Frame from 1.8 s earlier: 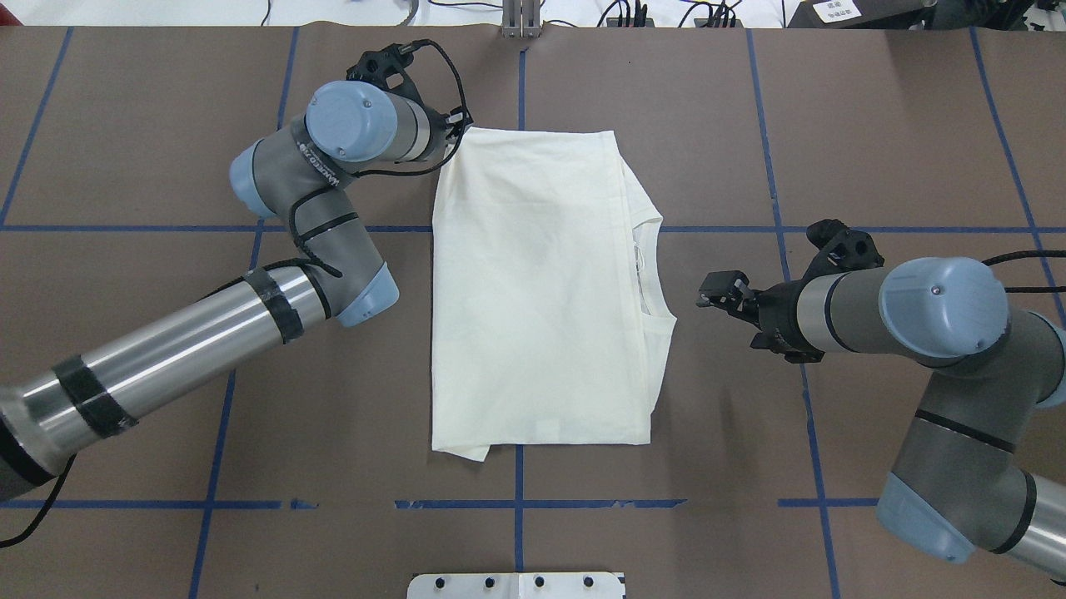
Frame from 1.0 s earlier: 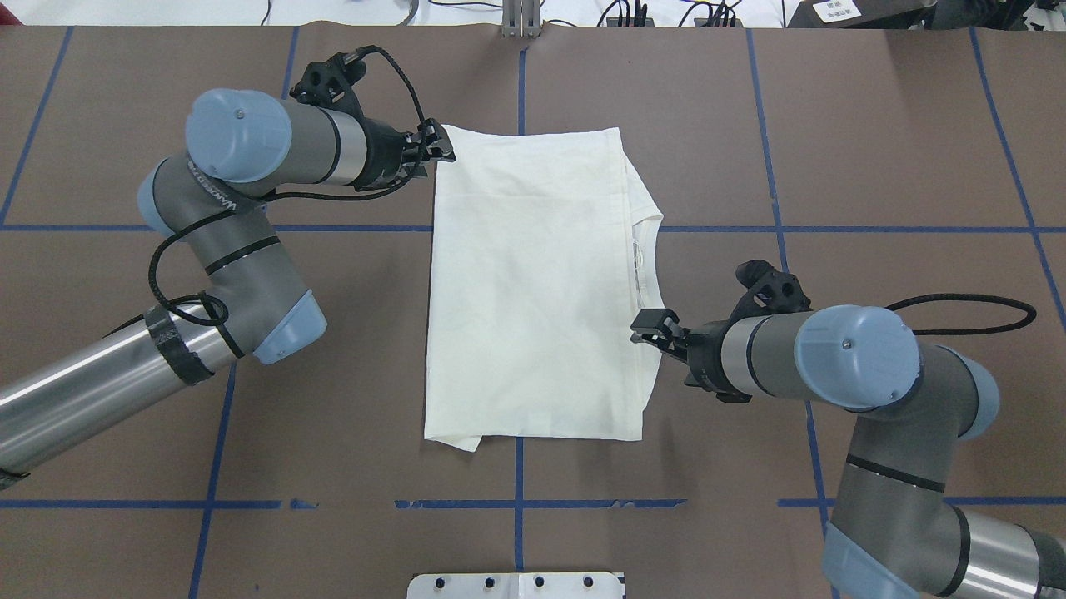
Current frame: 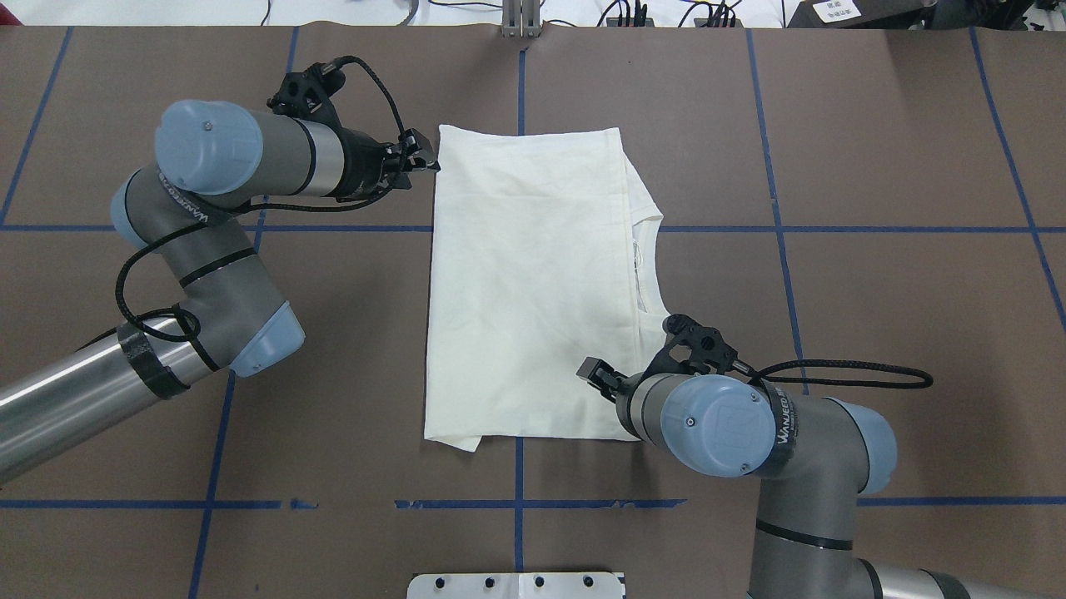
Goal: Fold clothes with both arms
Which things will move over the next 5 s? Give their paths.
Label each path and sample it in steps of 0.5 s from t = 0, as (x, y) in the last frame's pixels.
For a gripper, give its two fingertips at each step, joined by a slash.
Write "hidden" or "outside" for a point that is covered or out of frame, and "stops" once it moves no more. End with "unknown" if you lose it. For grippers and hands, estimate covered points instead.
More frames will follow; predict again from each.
white T-shirt: (540, 286) (540, 286) (540, 286) (540, 286) (542, 289) (546, 295) (546, 295) (547, 295) (550, 304) (553, 321) (554, 303)
robot's left gripper: (410, 180)/(437, 164) (410, 180)/(437, 164) (410, 181)/(437, 165) (410, 181)/(437, 165) (418, 201)/(444, 182) (434, 369)/(465, 347) (418, 435)/(451, 410) (426, 448)/(451, 430) (447, 438)/(448, 437) (455, 460)/(457, 458) (451, 335)/(452, 334)
robot's right gripper: (594, 379)/(645, 415) (601, 378)/(647, 410) (615, 383)/(648, 406) (631, 393)/(634, 395) (632, 393)/(635, 395) (636, 399)/(639, 401) (637, 400)/(640, 402) (636, 400)/(639, 402) (635, 408)/(638, 410) (643, 440)/(646, 442) (639, 349)/(642, 352)

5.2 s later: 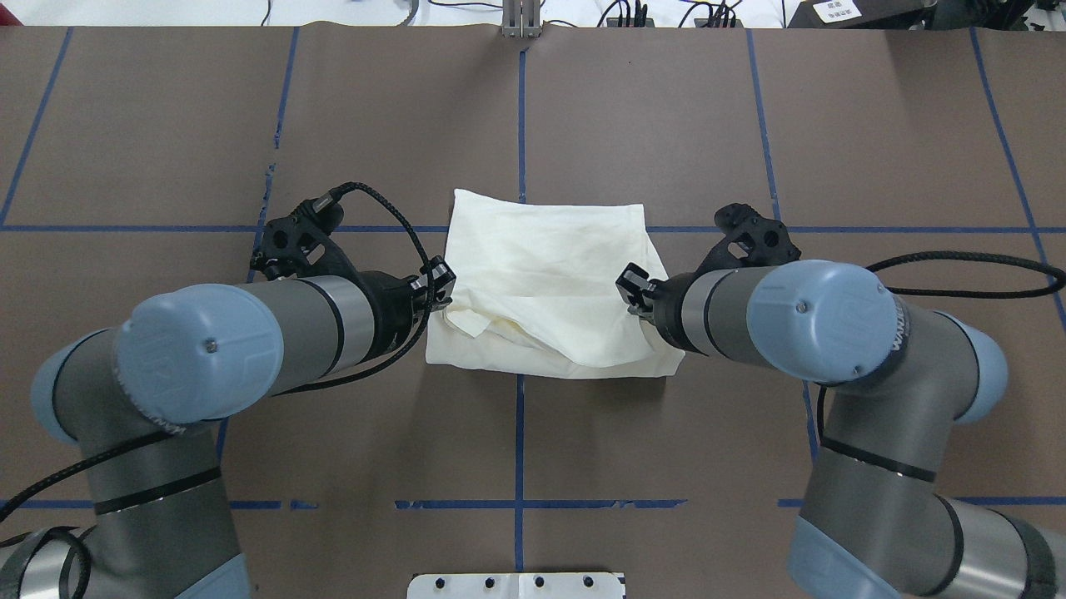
white T-shirt: (555, 295) (561, 290) (563, 271) (565, 252) (568, 245) (568, 245) (568, 245) (568, 245) (568, 245) (568, 245) (572, 237)
robot's left gripper: (445, 297)/(446, 296) (458, 257)/(460, 256) (461, 210)/(463, 209) (454, 166)/(465, 160) (450, 158)/(475, 145) (437, 165)/(463, 151) (432, 163)/(458, 150) stops
robot's right gripper: (635, 309)/(638, 311) (637, 266)/(640, 268) (620, 227)/(622, 229) (631, 194)/(637, 198) (624, 140)/(667, 168) (600, 163)/(651, 195) (595, 163)/(646, 183) (597, 176)/(644, 182) (601, 188)/(637, 188) (620, 188)/(629, 188) (629, 154)/(630, 153)

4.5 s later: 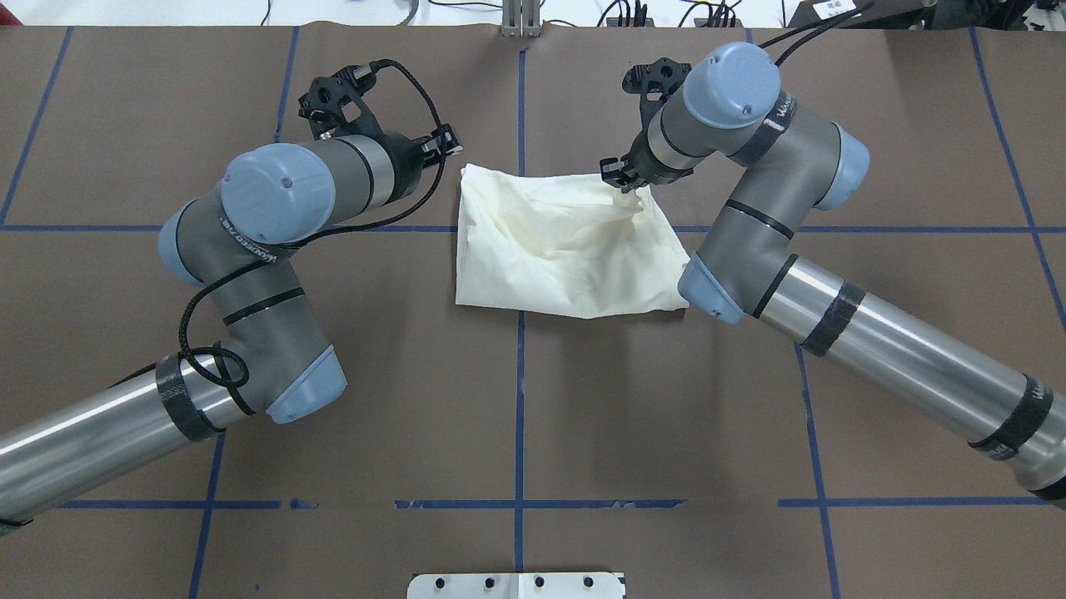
white T-shirt: (568, 245) (572, 236) (576, 228) (578, 226) stops
robot's left gripper: (430, 157)/(456, 143) (429, 159)/(455, 145) (427, 161)/(453, 145) (426, 162)/(452, 146) (427, 162)/(453, 147) (427, 164)/(454, 149) (428, 164)/(455, 148) (428, 165)/(455, 150) (428, 166)/(455, 150) (430, 170)/(456, 154) (439, 208)/(454, 198)
robot's right gripper: (622, 188)/(628, 187) (628, 149)/(629, 149) (626, 133)/(627, 133) (623, 129)/(643, 126) (608, 140)/(665, 133) (646, 165)/(698, 184) (650, 160)/(683, 194) (640, 161)/(661, 185) (637, 174)/(652, 191) (640, 178)/(641, 178) (642, 145)/(643, 146)

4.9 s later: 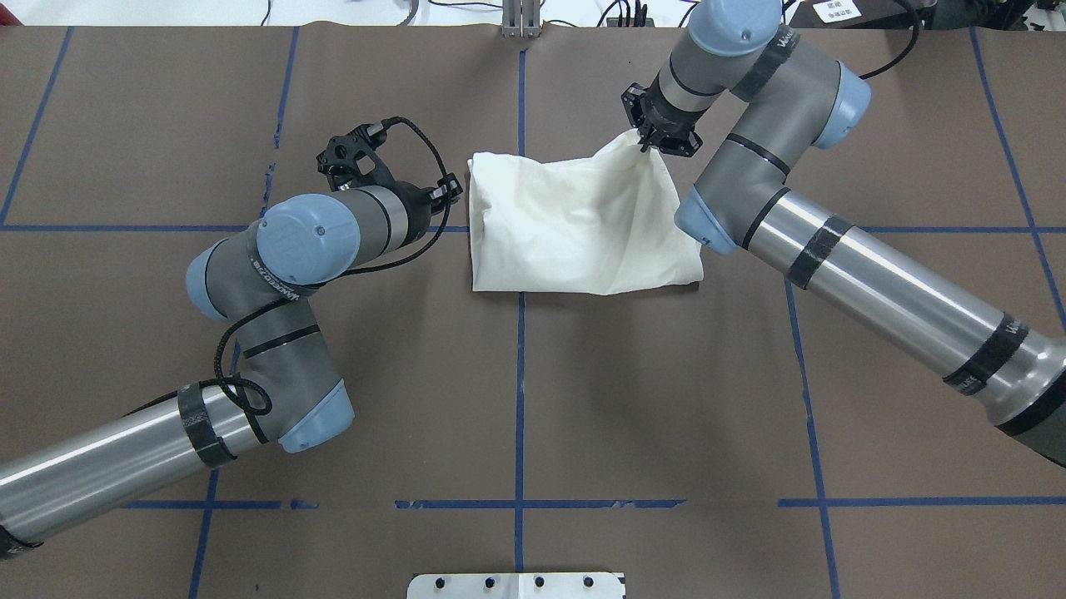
robot's left gripper: (437, 204)/(456, 193) (461, 233)/(461, 233) (491, 253)/(491, 253) (512, 275)/(512, 275) (526, 300)/(526, 300) (536, 323)/(536, 323) (534, 328)/(534, 328) (525, 290)/(536, 284) (519, 259)/(527, 255) (542, 246)/(543, 245) (515, 257)/(515, 256)
robot's right gripper: (642, 147)/(642, 148) (643, 142)/(644, 143) (641, 140)/(642, 141) (640, 139)/(641, 140) (641, 141)/(641, 142) (639, 140)/(639, 140) (646, 135)/(650, 138) (648, 97)/(683, 130) (651, 106)/(693, 146) (662, 118)/(707, 158) (668, 115)/(714, 155)

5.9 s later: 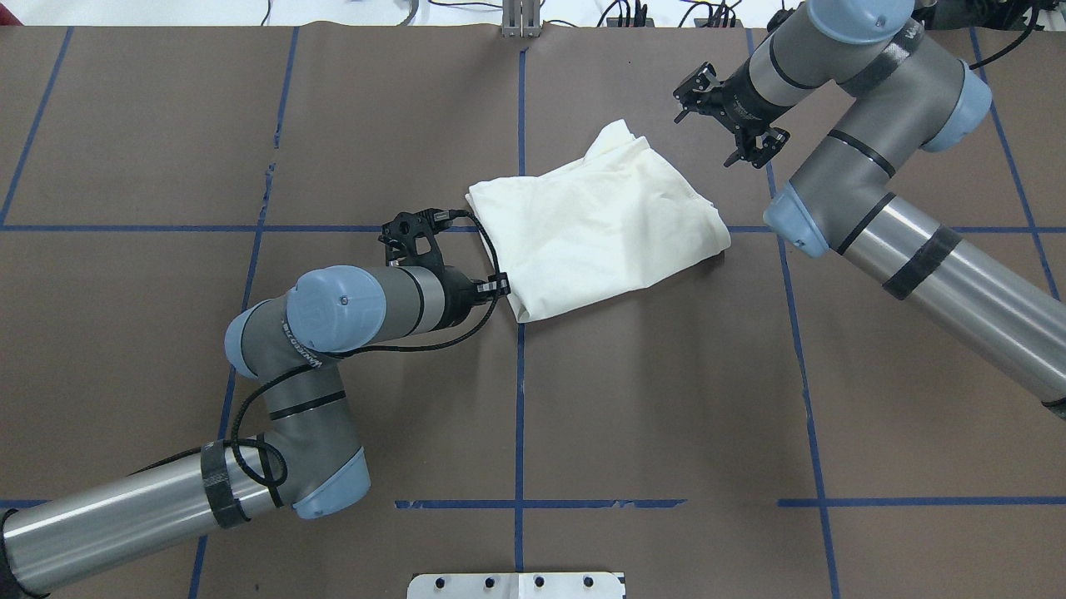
robot's left gripper: (499, 289)/(500, 289) (424, 266)/(425, 266) (215, 182)/(215, 182) outside outside outside outside outside outside outside outside
robot's right gripper: (680, 122)/(725, 161) (748, 139)/(797, 176) (932, 143)/(988, 165) outside outside outside outside outside outside outside outside

